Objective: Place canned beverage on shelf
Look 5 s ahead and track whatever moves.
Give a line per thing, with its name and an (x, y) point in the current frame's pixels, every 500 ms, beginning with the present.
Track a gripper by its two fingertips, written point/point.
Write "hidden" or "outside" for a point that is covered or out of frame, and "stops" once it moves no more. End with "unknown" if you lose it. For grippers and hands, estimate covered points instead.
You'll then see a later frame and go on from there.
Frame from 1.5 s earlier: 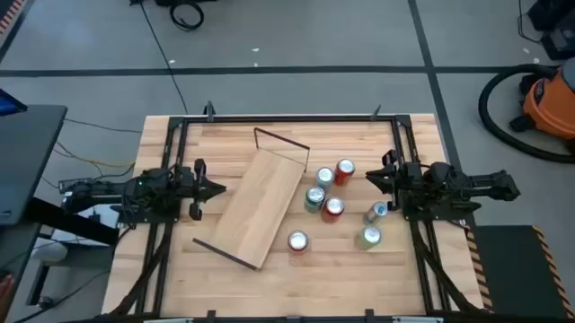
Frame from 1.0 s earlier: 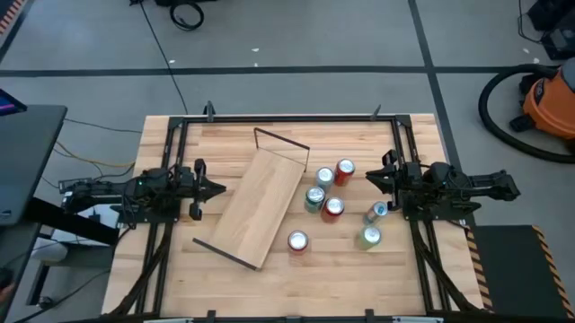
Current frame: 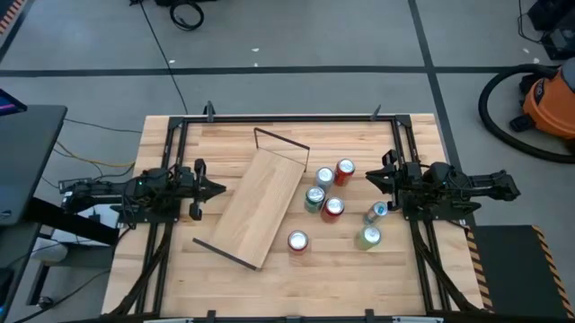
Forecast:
robot's left gripper: (225, 188)/(225, 191) (225, 188)/(225, 191) (225, 188)/(225, 191) (219, 178)/(218, 180) (217, 168)/(216, 171) (201, 150)/(201, 152) (210, 154)/(210, 157) (222, 158)/(222, 162) (235, 169)/(236, 177) (237, 173)/(238, 181) (235, 165)/(238, 177)
robot's right gripper: (366, 176)/(365, 173) (366, 176)/(365, 173) (366, 176)/(365, 173) (366, 176)/(365, 172) (373, 167)/(372, 164) (383, 143)/(383, 141) (370, 147)/(371, 145) (343, 156)/(344, 154) (322, 189)/(322, 185) (308, 205)/(308, 197) (295, 241)/(292, 220)

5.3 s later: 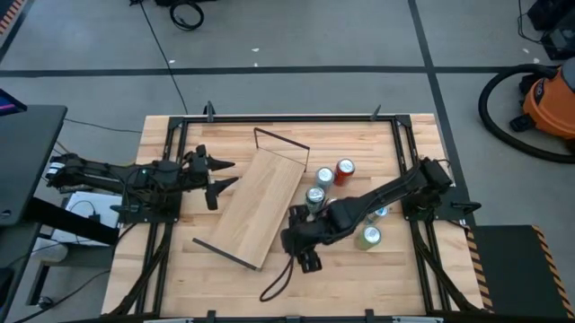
robot's right gripper: (293, 256)/(289, 234) (297, 256)/(290, 234) (301, 258)/(291, 235) (299, 249)/(295, 229) (285, 217)/(286, 196) (280, 187)/(289, 170) (281, 179)/(290, 162) (280, 178)/(290, 160) (279, 178)/(288, 159) (277, 178)/(282, 158) (285, 181)/(281, 159)

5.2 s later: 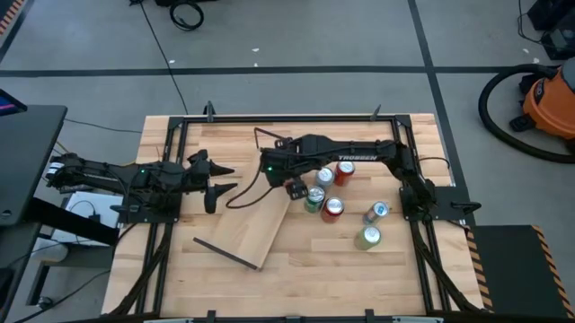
red beverage can: (287, 176) (286, 176) (286, 175) (285, 173) (282, 172) (273, 169) (258, 162) (249, 151) (249, 143) (254, 149) (259, 155)
robot's left gripper: (234, 171)/(237, 184) (234, 172)/(237, 185) (233, 173)/(236, 186) (233, 173)/(236, 186) (233, 173)/(236, 186) (223, 169)/(226, 182) (220, 167)/(223, 179) (220, 164)/(224, 177) stops
robot's right gripper: (289, 184)/(282, 161) (292, 181)/(288, 157) (291, 180)/(297, 158) (287, 181)/(294, 161) (283, 179)/(290, 162) (275, 175)/(280, 157) (259, 167)/(264, 149) (253, 154)/(258, 137) (253, 152)/(258, 134) (260, 162)/(265, 145) (263, 163)/(268, 146)

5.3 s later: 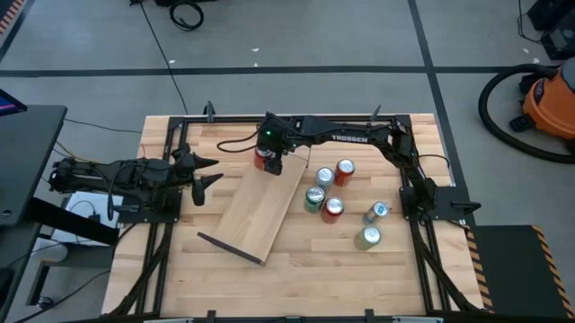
dark green beverage can: (314, 200) (314, 200) (314, 200) (314, 200) (314, 200) (314, 200) (314, 200) (314, 200) (314, 200) (314, 199) (305, 186)
robot's right gripper: (263, 162)/(268, 145) (263, 164)/(268, 145) (262, 163)/(267, 144) (260, 161)/(265, 141) (262, 161)/(265, 141) (264, 162)/(266, 141) (287, 192)/(289, 170) (305, 206)/(306, 183) (315, 210)/(315, 187) (316, 209)/(316, 190) (310, 197)/(311, 178)

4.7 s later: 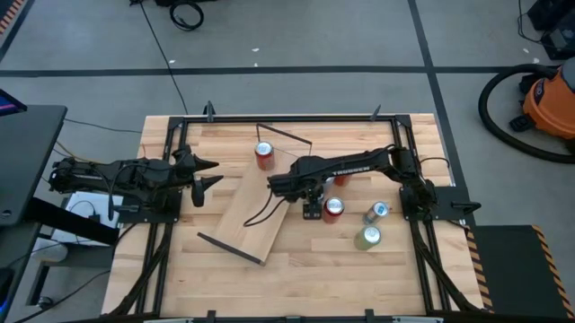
dark green beverage can: (314, 198) (299, 179) (288, 167) (289, 166) (290, 165) hidden hidden hidden (286, 164) stops
robot's right gripper: (315, 207)/(315, 188) (305, 190)/(307, 171) (292, 175)/(297, 157) (291, 174)/(296, 156) (288, 173)/(293, 154) (282, 170)/(288, 151) (283, 171)/(288, 152) (284, 173)/(288, 151) (292, 173)/(296, 150) (300, 182)/(304, 158) (309, 183)/(316, 160)

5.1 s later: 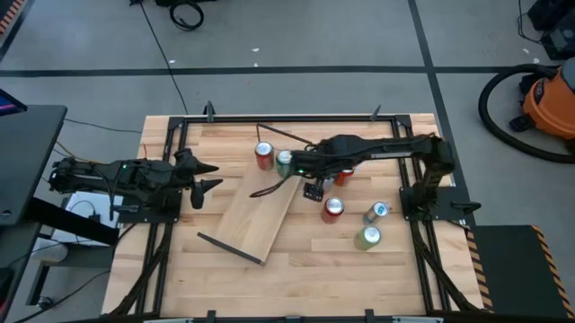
dark red beverage can: (332, 210) (332, 210) hidden hidden (301, 203) (283, 196) (280, 191) stops
robot's left gripper: (219, 169)/(223, 180) (233, 179)/(234, 193) stops
robot's right gripper: (310, 187)/(318, 164) (321, 213)/(327, 190) (329, 219)/(334, 196) (324, 219)/(328, 201) (300, 212)/(305, 193) (272, 204)/(277, 185) (272, 198)/(277, 179) (272, 196)/(278, 176) (266, 195)/(271, 175) (262, 191)/(265, 169) (289, 199)/(289, 176)

